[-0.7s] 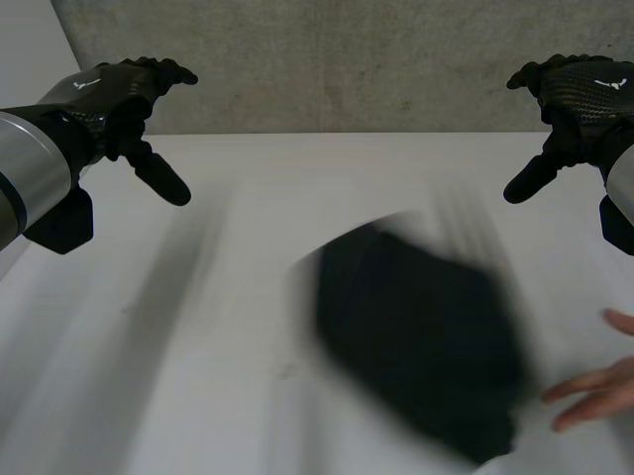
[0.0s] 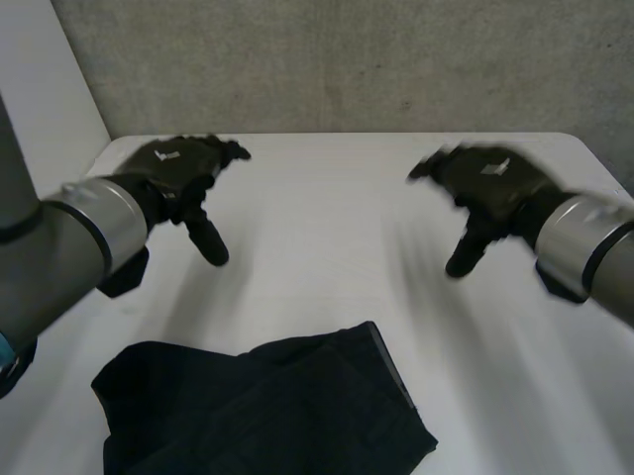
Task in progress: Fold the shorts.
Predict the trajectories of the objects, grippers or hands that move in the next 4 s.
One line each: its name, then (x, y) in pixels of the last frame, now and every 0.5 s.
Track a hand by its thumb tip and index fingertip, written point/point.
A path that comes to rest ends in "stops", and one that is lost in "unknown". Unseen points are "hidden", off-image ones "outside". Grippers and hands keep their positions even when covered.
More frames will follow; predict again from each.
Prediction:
black shorts: (267, 416) (275, 404) (283, 393) (288, 356) (290, 238) (295, 63) (301, 241) (292, 248) (289, 251)
left robot hand: (221, 259)/(247, 155) (198, 306)/(222, 219) (175, 353)/(198, 283) (168, 347)/(187, 297) (180, 279)/(193, 247) outside (220, 273)/(233, 208) (206, 322)/(221, 261) (204, 331)/(219, 278)
right robot hand: (453, 272)/(410, 177) (421, 283)/(389, 213) (390, 293)/(367, 248) (373, 273)/(357, 242) (382, 182)/(369, 151) (404, 95)/(396, 63) (398, 269)/(380, 233) (403, 255)/(387, 222) (406, 247)/(387, 216)

